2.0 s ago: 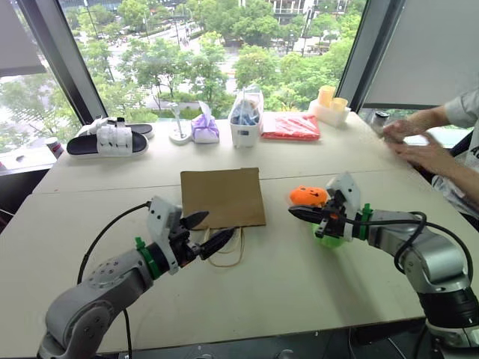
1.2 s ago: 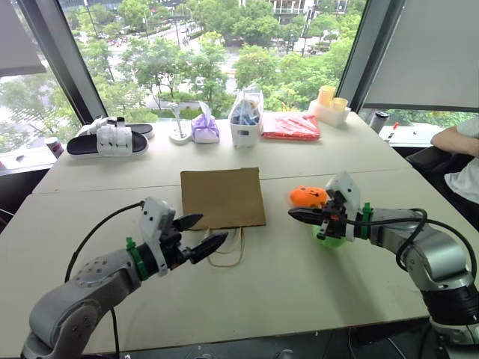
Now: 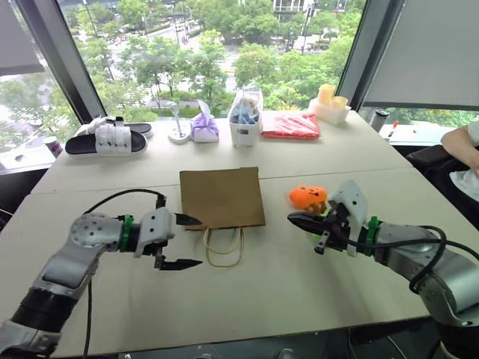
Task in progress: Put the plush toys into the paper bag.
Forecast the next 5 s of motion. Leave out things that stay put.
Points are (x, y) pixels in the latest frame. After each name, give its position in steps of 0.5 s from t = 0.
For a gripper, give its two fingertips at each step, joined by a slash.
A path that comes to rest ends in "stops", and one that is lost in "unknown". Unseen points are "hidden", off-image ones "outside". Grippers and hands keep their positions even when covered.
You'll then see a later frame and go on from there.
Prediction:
green plush toy: (329, 227) (329, 227) (329, 227) (329, 227) (329, 227) (329, 227) (330, 226) (332, 224) (275, 215) (228, 201) (218, 209)
left gripper: (202, 223)/(203, 262) (222, 235)/(221, 239) (237, 187)/(238, 189) (231, 158)/(232, 160) (207, 101)/(209, 104) (228, 160)/(231, 163) (232, 161)/(233, 164) (233, 160)/(234, 162) stops
right gripper: (287, 218)/(288, 216) (287, 217)/(287, 215) (242, 229)/(243, 227) (217, 218)/(223, 212) (216, 221)/(228, 211) (245, 204)/(258, 193) (282, 219)/(297, 207) (323, 227)/(337, 218) (269, 221)/(274, 214) (220, 209)/(227, 203) (221, 209)/(241, 187)

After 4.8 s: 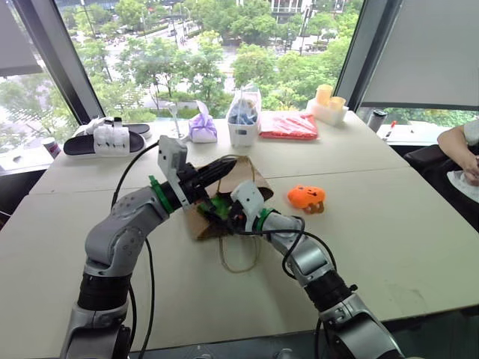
brown paper bag: (228, 198) (227, 201) (227, 201) (227, 201) (226, 202) (226, 203) (227, 203) (227, 203) (227, 203) (232, 193) (241, 200)
green plush toy: (216, 207) (221, 212) (221, 213) (221, 213) (224, 213) (222, 212) (219, 211) (216, 210) (216, 210) (223, 199) (237, 205)
orange plush toy: (307, 198) (307, 198) (304, 196) (303, 191) (282, 204) (262, 205) (245, 203) (234, 201) (234, 201) (240, 188) (248, 191)
left gripper: (236, 158)/(237, 160) (234, 157)/(235, 159) (235, 157)/(237, 159) (235, 157)/(236, 159) (238, 155)/(239, 158) (238, 155)/(240, 157) (238, 154)/(239, 156) (239, 154)/(240, 157) (239, 155)/(240, 158) (232, 143)/(233, 145) (224, 147)/(230, 151)
right gripper: (202, 212)/(221, 194) (249, 203)/(272, 177) (281, 204)/(301, 187) (292, 196)/(304, 187) (278, 208)/(285, 201) (265, 210)/(276, 197) (253, 208)/(272, 188) (254, 228)/(277, 206) (265, 237)/(275, 228) (274, 194)/(276, 192) (279, 175)/(285, 171)

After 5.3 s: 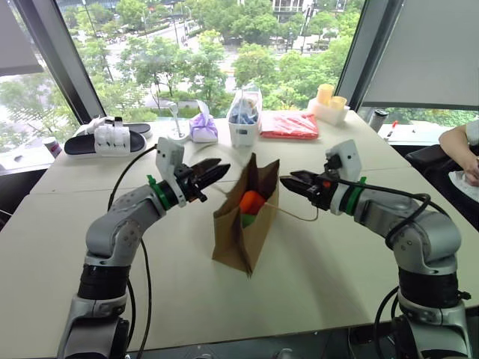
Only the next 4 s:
brown paper bag: (246, 215) (246, 215) (247, 215) (247, 216) (248, 215) (252, 211) (260, 213) (269, 215) (274, 217)
left gripper: (221, 159)/(231, 165) (195, 178)/(212, 191) (207, 202)/(223, 222) (229, 218)/(245, 243) (235, 216)/(253, 229) (237, 213)/(240, 217) (231, 205)/(234, 217) (224, 198)/(227, 216) (214, 188)/(220, 210)
right gripper: (279, 178)/(290, 173) (305, 139)/(329, 130) (292, 171)/(308, 165) (263, 206)/(265, 204) (264, 209)/(265, 208) (282, 209)/(284, 208) (304, 209)/(306, 207) (326, 208)/(328, 207) (338, 208)/(339, 206)

